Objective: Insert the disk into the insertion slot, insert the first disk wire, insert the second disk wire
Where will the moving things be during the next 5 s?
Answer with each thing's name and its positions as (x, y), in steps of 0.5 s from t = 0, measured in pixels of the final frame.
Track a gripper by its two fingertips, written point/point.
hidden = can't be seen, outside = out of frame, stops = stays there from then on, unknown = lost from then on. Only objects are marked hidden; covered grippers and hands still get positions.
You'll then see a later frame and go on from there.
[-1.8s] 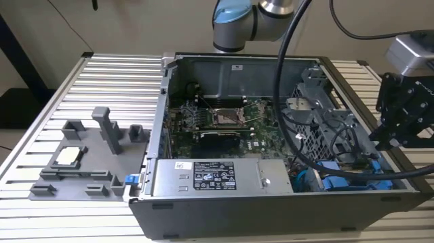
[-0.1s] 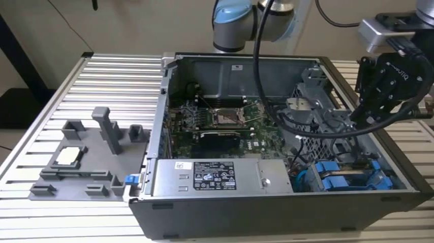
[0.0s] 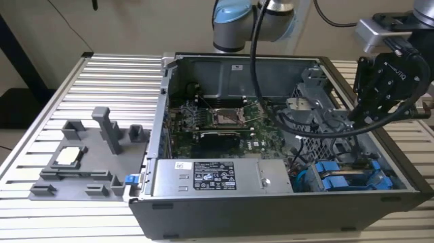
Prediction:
gripper: (354, 118)/(359, 126) (344, 119)/(349, 126) (335, 119)/(340, 126) (329, 119)/(333, 127) (325, 120)/(330, 127) (318, 120)/(322, 127) (313, 121)/(317, 128) (312, 122)/(316, 129) stops

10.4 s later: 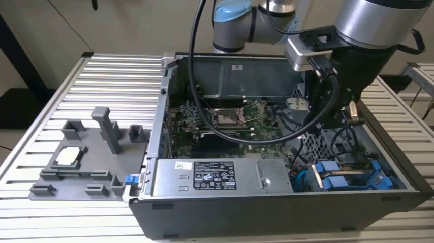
black disk cable: (300, 124) (300, 124) (300, 124) (300, 124) (302, 125) (304, 127) (306, 128) (309, 129) (312, 131) (316, 130) (320, 129)
gripper: (310, 124)/(313, 130) (311, 125)/(313, 129) (311, 126)/(312, 128) (311, 126)/(312, 128) (314, 128)/(315, 130) (320, 133)/(321, 136) (327, 140)/(328, 143) (333, 146)/(335, 149) (337, 151)/(339, 154) (338, 152)/(340, 155) (345, 152)/(348, 155)

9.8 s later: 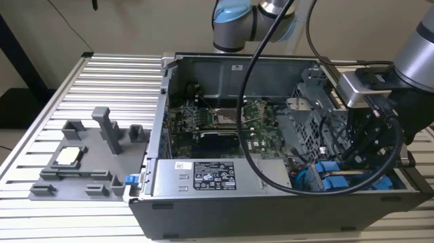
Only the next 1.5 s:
gripper: (350, 159)/(351, 161) (349, 158)/(351, 162) (349, 156)/(353, 163) (354, 149)/(359, 156)

